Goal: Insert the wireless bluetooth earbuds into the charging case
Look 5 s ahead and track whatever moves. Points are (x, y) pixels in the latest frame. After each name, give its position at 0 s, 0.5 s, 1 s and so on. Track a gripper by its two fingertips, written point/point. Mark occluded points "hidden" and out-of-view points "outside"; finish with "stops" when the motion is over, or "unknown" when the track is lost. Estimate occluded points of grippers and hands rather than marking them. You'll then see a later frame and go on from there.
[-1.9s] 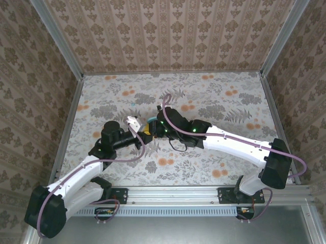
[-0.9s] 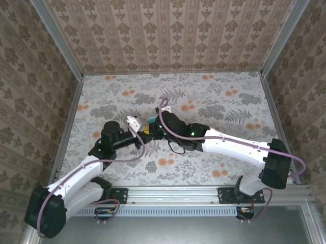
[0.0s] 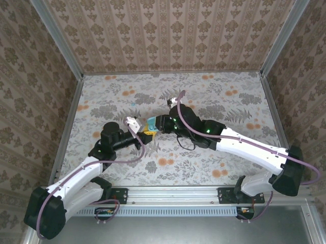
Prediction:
blue charging case: (153, 124) (140, 118) (125, 112) (118, 109) (117, 108) (115, 108) (114, 108) (114, 109) (113, 110) (114, 111) (116, 113)
blue earbud: (151, 128) (139, 123) (124, 116) (118, 113) (117, 112) (115, 112) (114, 112) (114, 113) (113, 114) hidden hidden
robot's left gripper: (152, 127)/(155, 132) (149, 126)/(152, 130) (123, 118)/(127, 119) (117, 116)/(121, 117) (116, 115)/(121, 116) (116, 115)/(120, 115) (115, 115)/(119, 115) (115, 116)/(119, 117) (114, 116)/(118, 117) (113, 116)/(118, 117) (117, 120)/(121, 120)
robot's right gripper: (157, 120)/(161, 120) (152, 126)/(156, 126) (143, 101)/(150, 100) (129, 103)/(136, 103) (129, 98)/(136, 100) (126, 100)/(133, 102) (126, 106)/(130, 107) (125, 109)/(131, 108) (129, 109)/(132, 109) (137, 112)/(138, 112) (142, 109)/(145, 109)

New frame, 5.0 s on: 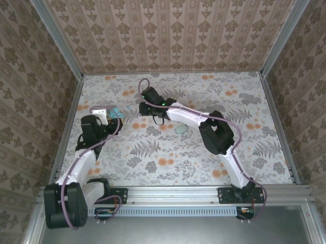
blue charging case: (116, 113) (127, 112) hidden hidden hidden hidden hidden hidden hidden hidden hidden
robot's left gripper: (117, 120)/(121, 119) (129, 115)/(134, 114) (127, 106)/(132, 104) (120, 103)/(124, 101) (122, 101)/(126, 99) (124, 102)/(129, 100) (125, 103)/(129, 101) (125, 104)/(130, 102) (126, 106)/(130, 105) (134, 113)/(138, 112) (138, 122)/(143, 121)
robot's right gripper: (142, 109)/(145, 109) (157, 106)/(159, 106) (176, 104)/(178, 104) (183, 102)/(185, 103) (183, 102)/(186, 102) (189, 100)/(191, 100) (193, 96)/(196, 96) (201, 92)/(204, 92) (204, 92)/(207, 93) (206, 94)/(209, 94) (197, 100)/(201, 101)

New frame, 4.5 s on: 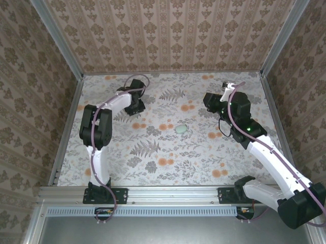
blue charging case: hidden hidden (114, 115) (110, 118) (110, 119) (110, 119) (111, 119) (118, 120) (125, 121) stops
blue earbud: hidden hidden (134, 118) (134, 118) hidden hidden hidden hidden hidden hidden (160, 135)
robot's left gripper: (134, 113)/(138, 111) (138, 122)/(143, 121) (115, 118)/(120, 117) (107, 125)/(112, 124) (108, 125)/(113, 124) (108, 125)/(113, 125) (109, 126)/(114, 125) (122, 130)/(126, 130) (128, 131)/(132, 132) (126, 126)/(130, 127) (126, 126)/(130, 127)
robot's right gripper: (206, 94)/(210, 94) (198, 100)/(201, 101) (155, 107)/(160, 107) (128, 115)/(135, 114) (131, 118)/(138, 116) (133, 118)/(137, 117) (138, 120)/(140, 120) (153, 127)/(155, 126) (160, 135)/(164, 132) (161, 133)/(170, 132) (155, 132)/(164, 131)

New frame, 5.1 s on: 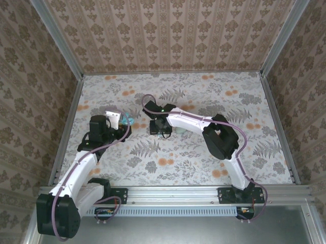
blue charging case: (128, 119) (128, 119) (128, 119) (131, 120) (144, 125) (151, 128) (151, 130) stops
blue earbud: hidden hidden hidden (131, 124) (143, 129) (149, 132) (149, 134) stops
robot's left gripper: (126, 126)/(130, 127) (126, 126)/(131, 127) (126, 126)/(131, 127) (128, 126)/(132, 127) (142, 129)/(145, 132) (151, 131)/(153, 136) (152, 134)/(153, 139) stops
robot's right gripper: (155, 132)/(163, 132) (155, 134)/(162, 134) (154, 134)/(160, 133) (158, 135)/(160, 134) (160, 122)/(162, 121) (154, 133)/(155, 133) (153, 133)/(153, 133) (152, 133)/(153, 132) (154, 131)/(154, 130) stops

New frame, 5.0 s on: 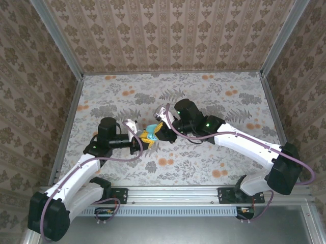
blue charging case: (152, 132) (152, 132) (153, 132) (155, 131) (156, 131) (156, 129) (156, 127) (158, 124) (157, 128) (156, 133) (157, 134)
robot's left gripper: (152, 136)/(153, 141) (152, 136)/(153, 141) (152, 135)/(153, 140) (153, 134)/(154, 139) (155, 134)/(156, 139) (156, 130)/(157, 135) (156, 128)/(157, 132) (152, 122)/(157, 134) (125, 119)/(141, 128) (112, 122)/(129, 124) (101, 126)/(120, 126)
robot's right gripper: (154, 133)/(155, 131) (154, 134)/(156, 130) (153, 133)/(156, 129) (158, 125)/(162, 120) (156, 119)/(159, 117) (163, 129)/(169, 126) (155, 124)/(159, 126) (153, 123)/(155, 124) (153, 123)/(157, 125) (152, 130)/(159, 131) (176, 107)/(193, 104)

